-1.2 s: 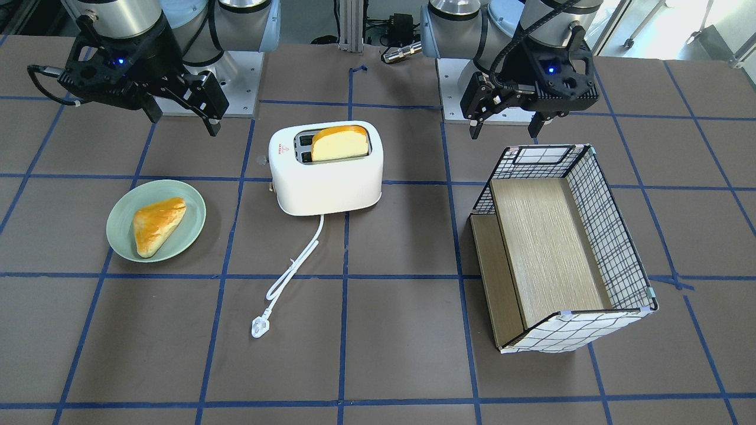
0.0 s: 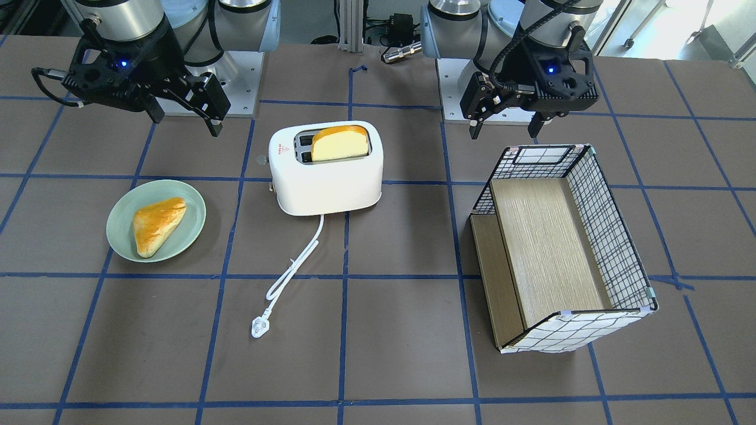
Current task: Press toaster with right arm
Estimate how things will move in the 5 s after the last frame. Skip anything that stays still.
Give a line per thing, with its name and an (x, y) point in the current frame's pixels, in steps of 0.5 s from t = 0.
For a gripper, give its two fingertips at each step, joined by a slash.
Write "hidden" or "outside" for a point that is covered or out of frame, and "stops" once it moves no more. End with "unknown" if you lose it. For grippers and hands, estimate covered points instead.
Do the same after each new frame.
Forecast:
robot's right gripper: (218, 134)/(165, 121) (218, 134)/(165, 122) (218, 134)/(166, 121) (217, 135)/(167, 123) (213, 137)/(170, 127) (197, 138)/(191, 137) (200, 144)/(200, 144) (212, 152)/(212, 152) (238, 156)/(238, 156) (257, 154)/(257, 155) (262, 159)/(262, 159)

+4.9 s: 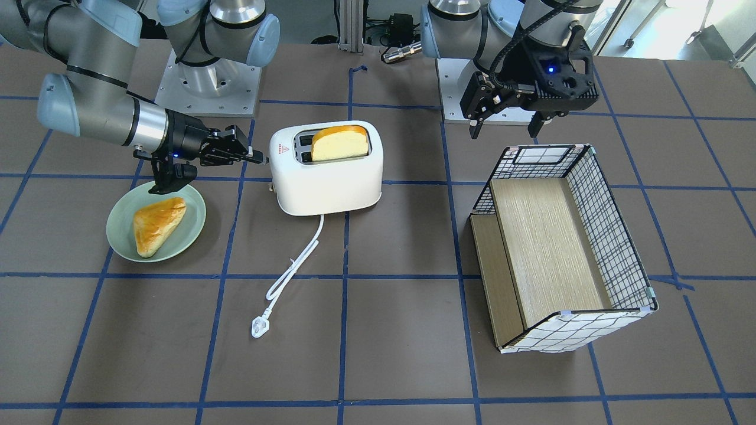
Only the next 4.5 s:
toaster lever: (263, 159) (264, 162) (265, 164) (267, 171) (267, 174) (264, 162) stops
robot's right gripper: (262, 158)/(262, 158) (263, 160)/(263, 160) (263, 164)/(263, 164) (266, 173)/(266, 173) (265, 174)/(265, 174) (253, 167)/(250, 167) (212, 144)/(178, 144) (159, 135)/(114, 122) (177, 137)/(127, 121) (214, 141)/(162, 124)

